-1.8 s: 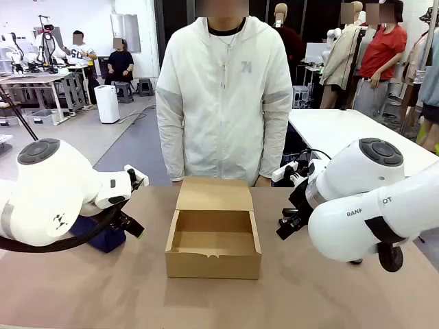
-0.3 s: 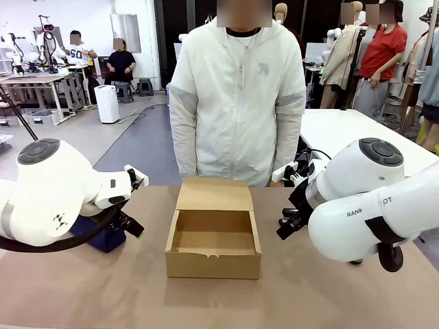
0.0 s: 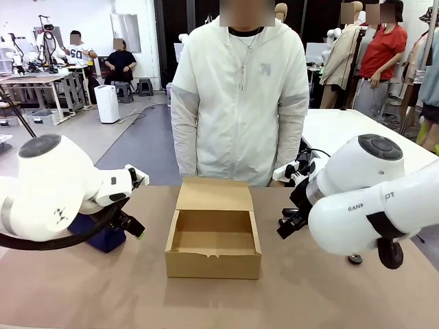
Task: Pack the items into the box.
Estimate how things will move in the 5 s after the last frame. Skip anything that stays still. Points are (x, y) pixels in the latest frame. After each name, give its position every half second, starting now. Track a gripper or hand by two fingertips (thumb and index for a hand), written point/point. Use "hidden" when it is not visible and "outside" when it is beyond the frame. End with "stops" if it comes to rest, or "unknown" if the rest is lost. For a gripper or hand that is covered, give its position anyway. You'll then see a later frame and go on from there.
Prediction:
hand on the left: (194, 195)/(191, 202) (189, 194)/(186, 202) (186, 194)/(182, 202) (183, 195)/(179, 203) (176, 196)/(172, 203) (168, 196)/(164, 204) (165, 196)/(161, 204) (172, 195)/(167, 202) (180, 194)/(177, 201) stops
hand on the right: (270, 193)/(273, 201) (264, 191)/(268, 199) (259, 186)/(262, 191) (262, 178)/(264, 185) (270, 178)/(279, 190) (271, 182)/(288, 196) (271, 182)/(289, 197) (269, 181)/(281, 196) (259, 188)/(264, 197) (257, 190)/(260, 197) (257, 190)/(260, 198)
robot's left gripper: (142, 236)/(120, 224) (109, 156)/(91, 172) outside outside outside stops
robot's right gripper: (303, 220)/(280, 233) (332, 160)/(312, 146) outside outside outside outside (410, 180)/(383, 156) (366, 189)/(333, 189) (369, 187)/(336, 184) (330, 196)/(303, 195) (324, 197)/(297, 196)

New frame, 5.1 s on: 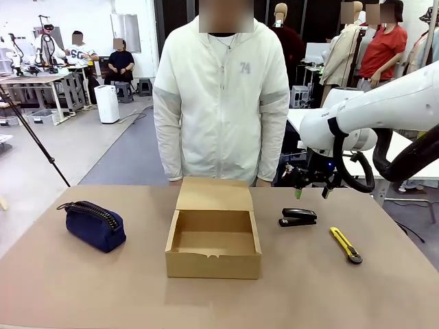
black stapler: (298, 217) (298, 217) (298, 217) (298, 217) (298, 217) (298, 217) (298, 217) (297, 216) (302, 203) (302, 194) (289, 200)
robot's right gripper: (323, 198)/(297, 197) (321, 199)/(310, 210) (295, 190)/(300, 207) (295, 192)/(301, 209) (295, 207)/(302, 222) (296, 210)/(303, 222) (298, 216)/(301, 221) (298, 217)/(300, 221) (298, 209)/(301, 213) (322, 198)/(326, 204) (335, 220)/(338, 227)

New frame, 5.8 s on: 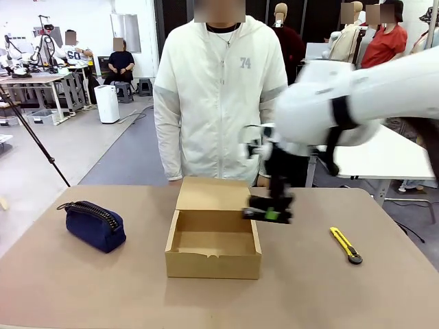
black stapler: (268, 210) (243, 223) (218, 237) (214, 241) stops
hand on the left: (182, 191)/(178, 199) (182, 191)/(179, 199) (183, 191)/(180, 199) (184, 191)/(180, 199) (185, 191)/(181, 199) (186, 191)/(182, 199) (187, 192)/(184, 200) (189, 193)/(185, 201) (191, 193)/(188, 200) (191, 192)/(188, 200) (183, 192)/(179, 200)
hand on the right: (258, 188)/(261, 195) (258, 188)/(262, 196) (259, 188)/(262, 196) (259, 189)/(263, 196) (260, 189)/(263, 197) (261, 191)/(265, 199) (262, 192)/(266, 200) (265, 193)/(268, 200) (267, 173)/(269, 180) (276, 161)/(279, 168) (304, 193)/(324, 205)
robot's right gripper: (272, 211)/(273, 218) (216, 212)/(216, 218) (216, 237)/(215, 243) (216, 239)/(215, 247) (215, 230)/(213, 246) (221, 210)/(218, 227) (299, 181)/(293, 181) (419, 187)/(431, 164) (419, 188)/(432, 164) (423, 188)/(435, 164) (423, 188)/(436, 164)

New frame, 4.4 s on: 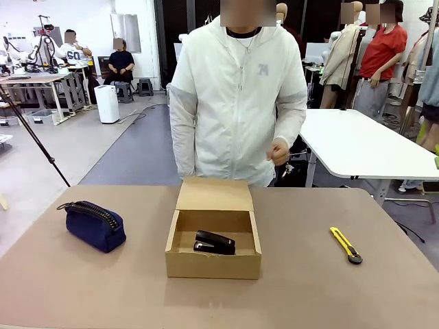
hand on the left: (193, 193)/(189, 200) (185, 192)/(182, 199) (171, 194)/(168, 202) (169, 195)/(165, 203) (166, 196)/(162, 204) (172, 197)/(168, 204) (177, 196)/(173, 204) (180, 196)/(177, 204) stops
hand on the right: (269, 154)/(268, 160) (304, 188)/(322, 201) (303, 201)/(327, 213) (302, 198)/(324, 210) (300, 195)/(322, 208) (267, 183)/(277, 189) (258, 185)/(262, 190) (263, 192)/(266, 200) stops
robot's right gripper: (422, 187)/(435, 163) (423, 188)/(436, 164) (423, 188)/(436, 164) (398, 194)/(391, 174) (360, 212)/(331, 209) (385, 223)/(352, 227) (383, 237)/(350, 238) (370, 241)/(340, 241) (364, 240)/(334, 241) (356, 241)/(336, 242) (346, 241)/(338, 241)

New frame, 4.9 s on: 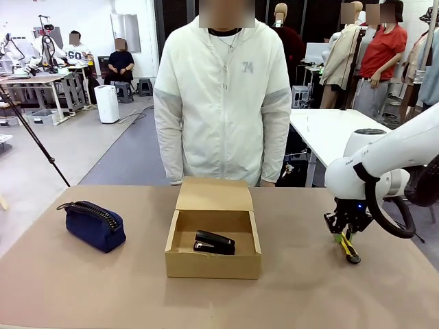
yellow utility knife: (346, 245) (344, 246) (350, 232) (368, 206) (368, 204) (310, 179) (248, 193) (229, 209) (219, 223) (213, 240) (213, 240)
robot's right gripper: (347, 241)/(338, 241) (345, 242)/(337, 242) (349, 229)/(340, 230) (370, 195)/(361, 196) (367, 201)/(358, 202) (307, 168)/(300, 170) (237, 190)/(234, 195) (209, 210)/(207, 215) (208, 227)/(207, 232) (210, 223)/(207, 233) (212, 215)/(208, 233)

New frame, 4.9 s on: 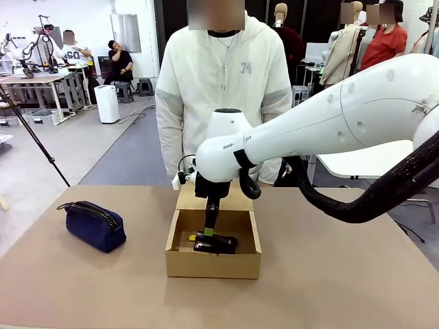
hand on the left: (183, 193)/(180, 201) (184, 194)/(180, 202) (184, 194)/(181, 202) (184, 194)/(181, 202) (185, 194)/(181, 202) (158, 178)/(149, 186) (132, 162)/(116, 170) (122, 178)/(104, 193) (122, 179)/(104, 194) (123, 178)/(106, 194) (143, 175)/(138, 187)
hand on the right: (259, 193)/(262, 201) (258, 193)/(261, 201) (257, 194)/(261, 201) (257, 194)/(260, 201) (257, 194)/(260, 202) (254, 193)/(258, 201) (252, 193)/(255, 200) (248, 191)/(251, 198) (247, 188)/(251, 196) (246, 189)/(249, 197) (247, 193)/(250, 200)
robot's left gripper: outside outside outside outside outside outside outside outside outside outside (20, 131)/outside
robot's right gripper: (212, 217)/(208, 234) (223, 203)/(217, 219) (250, 164)/(239, 161) (330, 158)/(329, 134) (359, 176)/(366, 149) (363, 173)/(370, 146) stops

